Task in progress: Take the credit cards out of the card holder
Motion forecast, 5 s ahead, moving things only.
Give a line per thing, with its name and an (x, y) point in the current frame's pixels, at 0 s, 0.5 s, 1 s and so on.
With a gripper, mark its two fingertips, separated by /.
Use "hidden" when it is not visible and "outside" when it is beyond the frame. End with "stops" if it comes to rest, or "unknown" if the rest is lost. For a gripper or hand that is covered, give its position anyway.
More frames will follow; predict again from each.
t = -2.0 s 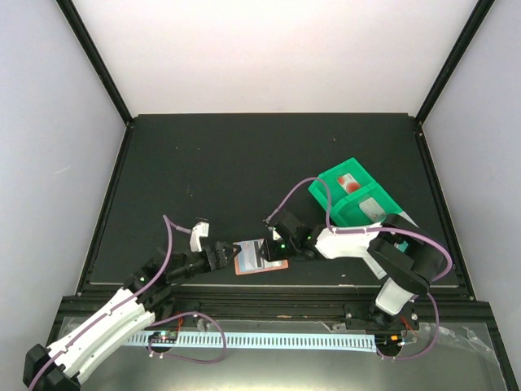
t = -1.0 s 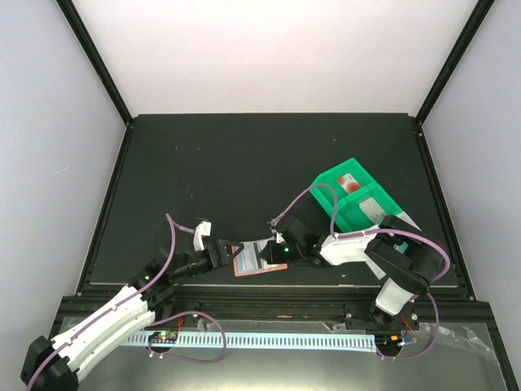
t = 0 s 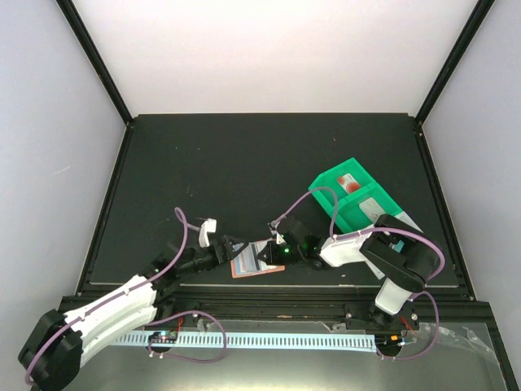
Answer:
left gripper: (248, 242)/(247, 245) (251, 243)/(250, 246) (254, 243)/(253, 246) (258, 241)/(258, 244) (261, 241)/(261, 244) (264, 241)/(264, 244) (264, 242)/(264, 246) (263, 244)/(263, 248) (258, 251)/(258, 255) stops
right gripper: (256, 255)/(256, 258) (256, 255)/(256, 258) (256, 255)/(256, 258) (261, 255)/(261, 258) (269, 254)/(269, 258) (277, 254)/(277, 258) (280, 253)/(280, 260) (281, 252)/(281, 260) (269, 249)/(269, 253) (267, 251)/(267, 255) (271, 255)/(271, 258)

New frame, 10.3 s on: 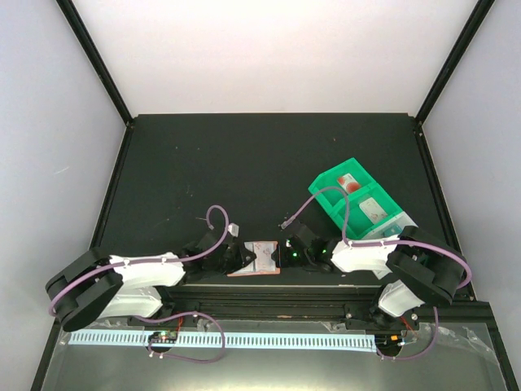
white floral card: (263, 257) (260, 257) (259, 257) (259, 257) (258, 257) (256, 257) (247, 255) (245, 253) (257, 267) (262, 275) (263, 276)
left gripper: (256, 255)/(256, 257) (253, 256)/(253, 258) (252, 256)/(252, 258) (253, 256)/(253, 258) (255, 256)/(255, 258) (254, 255)/(254, 258) (245, 252)/(245, 255) (242, 252)/(242, 255) (252, 266)/(252, 269) (257, 273)/(257, 276) (257, 274)/(257, 277)
right gripper: (271, 254)/(271, 257) (271, 254)/(271, 257) (269, 255)/(269, 258) (266, 256)/(266, 259) (263, 256)/(263, 259) (263, 256)/(263, 259) (265, 252)/(265, 255) (261, 242)/(263, 246) (260, 246)/(263, 250) (261, 256)/(264, 260) (263, 262)/(265, 266)

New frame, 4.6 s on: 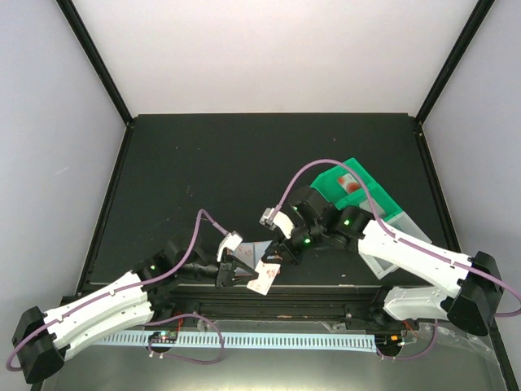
white floral card: (263, 277) (263, 276) (265, 266) (308, 226) (353, 205) (372, 211) (368, 208) (364, 204) (361, 202) stops
green and white compartment bin: (369, 218) (369, 218) (369, 218) (369, 218) (369, 218) (369, 218) (365, 214) (360, 210) stops
left gripper: (258, 274)/(258, 277) (257, 274)/(257, 277) (256, 266)/(255, 271) (247, 254)/(247, 257) (241, 246)/(241, 249) stops
right gripper: (261, 258)/(265, 262) (263, 263)/(265, 267) (264, 255)/(265, 258) (309, 220)/(310, 224) (351, 200)/(352, 204) (365, 201)/(367, 204) (359, 194)/(361, 197) (355, 190)/(358, 193) (355, 193)/(358, 197) (357, 195)/(360, 199) (358, 191)/(362, 197)

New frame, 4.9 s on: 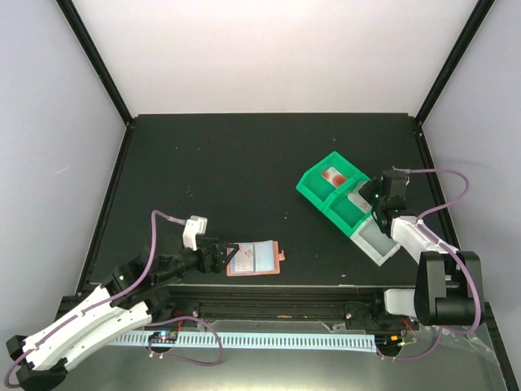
left gripper: (239, 245)/(239, 248) (237, 245)/(237, 248) (236, 245)/(236, 248) (238, 246)/(238, 250) (240, 250)/(240, 253) (242, 254)/(242, 257) (243, 259)/(243, 262) (244, 262)/(244, 264) (245, 260)/(245, 263) (243, 262)/(243, 265) (243, 263)/(243, 266)
right gripper: (358, 191)/(362, 197) (359, 191)/(363, 198) (360, 191)/(364, 198) (362, 191)/(367, 198) (359, 189)/(362, 196) (343, 197)/(345, 204) (306, 221)/(309, 229) (279, 239)/(282, 247) (260, 250)/(261, 254) (257, 254)/(258, 258) (256, 256)/(257, 259)

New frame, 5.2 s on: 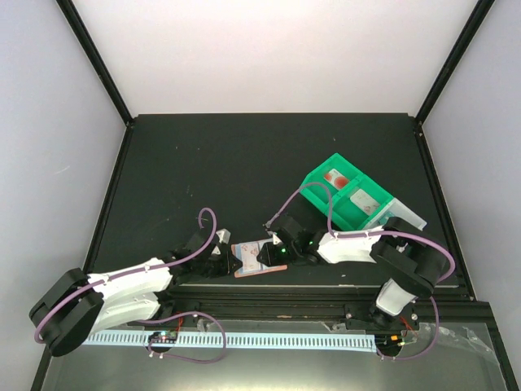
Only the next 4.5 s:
white floral card: (251, 257) (251, 257) (252, 257) (252, 257) (253, 257) (255, 257) (255, 257) (255, 257) (260, 255) (268, 253)
right gripper: (256, 257)/(257, 260) (258, 256)/(259, 259) (259, 256)/(260, 259) (258, 255)/(259, 258) (258, 255)/(259, 259) (260, 256)/(261, 259) (260, 256)/(261, 259) (260, 255)/(261, 259) (267, 254)/(267, 257) (272, 250)/(273, 253)

